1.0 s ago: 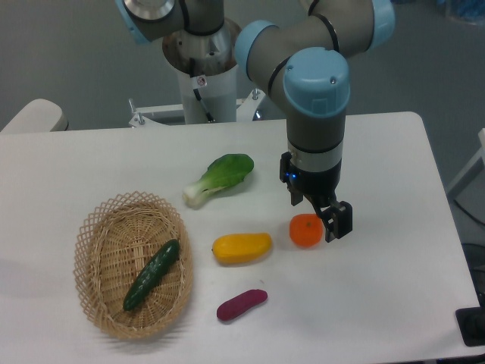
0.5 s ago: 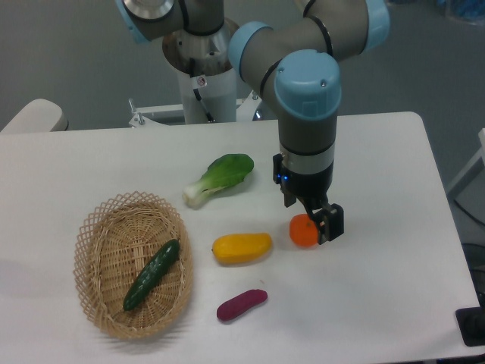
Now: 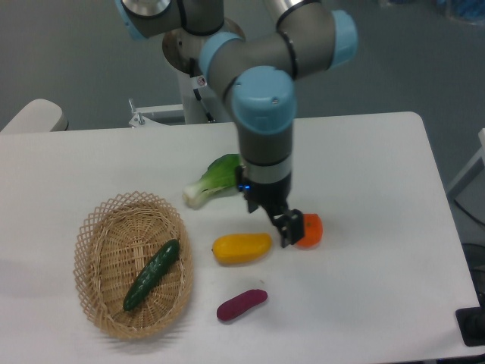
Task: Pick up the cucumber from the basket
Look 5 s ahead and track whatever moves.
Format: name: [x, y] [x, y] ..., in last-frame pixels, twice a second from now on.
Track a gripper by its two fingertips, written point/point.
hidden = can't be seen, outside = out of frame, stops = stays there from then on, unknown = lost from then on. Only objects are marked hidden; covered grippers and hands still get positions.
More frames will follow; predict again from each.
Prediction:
dark green cucumber: [152, 275] [152, 275] [152, 275] [152, 275] [152, 275] [152, 275] [152, 275] [153, 277] [167, 276] [220, 265] [301, 240]
gripper: [289, 243]/[259, 211] [216, 245]/[176, 226] [177, 248]/[142, 227] [160, 264]/[127, 243] [161, 274]/[125, 257] [161, 282]/[126, 264] [164, 288]/[129, 270] [153, 284]/[144, 279] [151, 286]/[143, 281] [215, 278]/[207, 272] [305, 249]/[298, 242]

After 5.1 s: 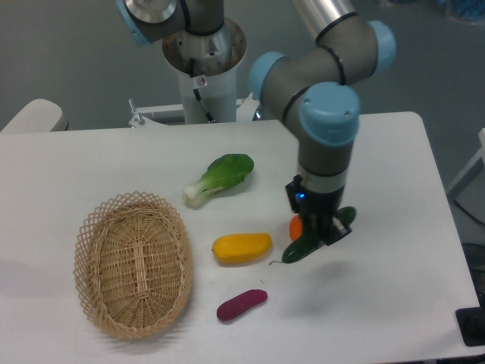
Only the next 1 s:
dark green cucumber: [319, 235] [340, 225] [343, 224]
gripper: [318, 244]/[310, 236] [340, 233]/[333, 225] [341, 232]/[333, 225]

